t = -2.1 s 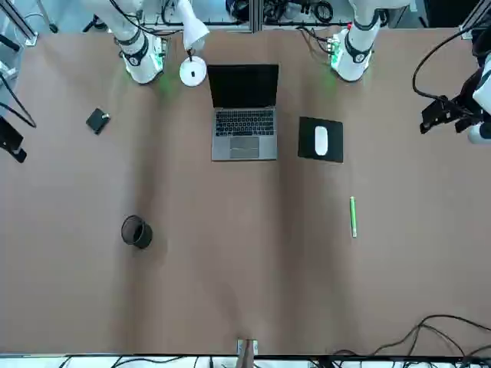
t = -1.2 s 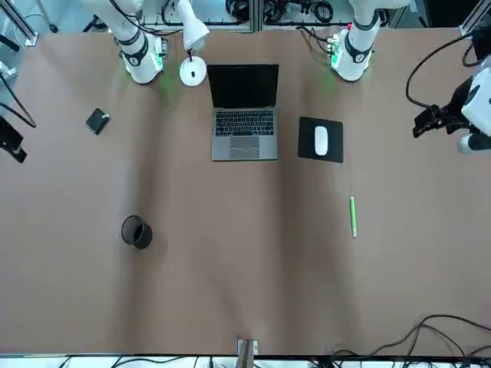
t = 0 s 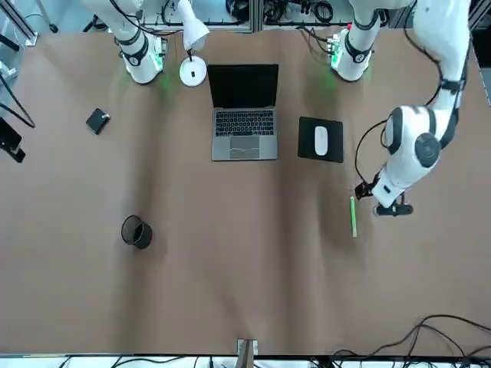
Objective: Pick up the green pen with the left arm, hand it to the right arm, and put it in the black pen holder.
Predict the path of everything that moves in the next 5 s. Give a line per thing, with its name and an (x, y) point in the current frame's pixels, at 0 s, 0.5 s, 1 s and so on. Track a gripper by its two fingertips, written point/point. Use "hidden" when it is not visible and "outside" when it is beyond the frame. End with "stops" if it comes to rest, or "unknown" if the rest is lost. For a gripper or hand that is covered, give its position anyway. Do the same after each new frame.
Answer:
green pen: (354, 217) (354, 217) (354, 217) (354, 217) (356, 221) (357, 229) (353, 237) (336, 238) (297, 218) (265, 195) (246, 179)
left gripper: (21, 161)/(0, 161) (20, 161)/(0, 161) (20, 161)/(0, 161) (17, 161)/(0, 161) (15, 161)/(0, 161) (15, 161)/(0, 161) (16, 161)/(0, 161) (25, 161)/(0, 159) (64, 167)/(35, 161) (122, 181)/(99, 168) (163, 190)/(146, 171)
right gripper: (358, 199)/(379, 198) (346, 203)/(365, 203) (345, 204)/(361, 204) (347, 205)/(359, 205) (352, 208)/(358, 208) (355, 216)/(360, 216) (353, 224)/(359, 226) (339, 225)/(344, 229) (302, 207)/(308, 212) (274, 187)/(278, 193) (257, 173)/(259, 179)

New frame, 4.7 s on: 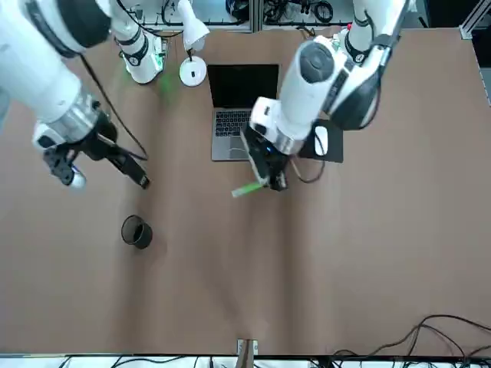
green pen: (255, 186) (240, 175) (229, 166) (228, 165) (227, 165) (224, 165) (223, 165) (221, 167) (211, 175) (172, 197) (135, 218)
left gripper: (147, 187)/(127, 171) (175, 191)/(158, 171) (199, 193)/(185, 171) (209, 186)/(196, 165) (211, 182)/(199, 161) (212, 179)/(201, 161) (211, 175)/(205, 164) (209, 174)/(206, 168) (200, 182)/(197, 176) (164, 204)/(161, 199) (130, 226)/(128, 222)
right gripper: (265, 179)/(268, 186) (251, 169)/(254, 175) (241, 161)/(242, 167) (240, 161)/(242, 167) (239, 161)/(240, 167) (236, 161)/(238, 167) (235, 161)/(236, 167) (236, 160)/(237, 169) (242, 157)/(243, 173) (268, 136)/(287, 158) (313, 124)/(347, 145)

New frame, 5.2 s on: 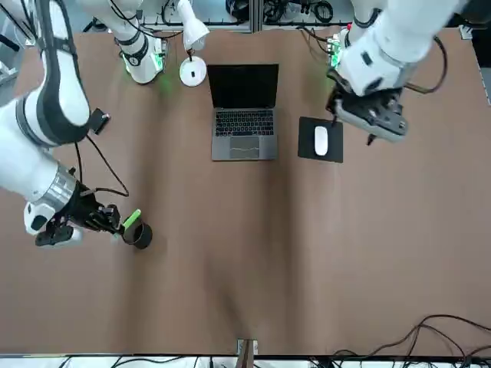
green pen: (127, 225) (118, 239) (122, 245) (127, 242) (136, 227) stops
left gripper: (121, 232)/(120, 228) (115, 244)/(113, 240) (120, 249)/(118, 245) (124, 249)/(119, 248) (129, 242)/(110, 254) (122, 235)/(99, 249) (88, 205)/(58, 215) (51, 173)/(15, 176) (46, 171)/(10, 168) (41, 171)/(3, 167) (40, 172)/(2, 167)
right gripper: (333, 124)/(369, 144) (376, 154)/(412, 157) (389, 171)/(425, 168) (403, 169)/(437, 167) (413, 170)/(448, 170) (415, 170)/(450, 172) (412, 165)/(448, 168) (414, 161)/(450, 162) (416, 157)/(453, 157) (418, 154)/(455, 155) (418, 152)/(455, 153)

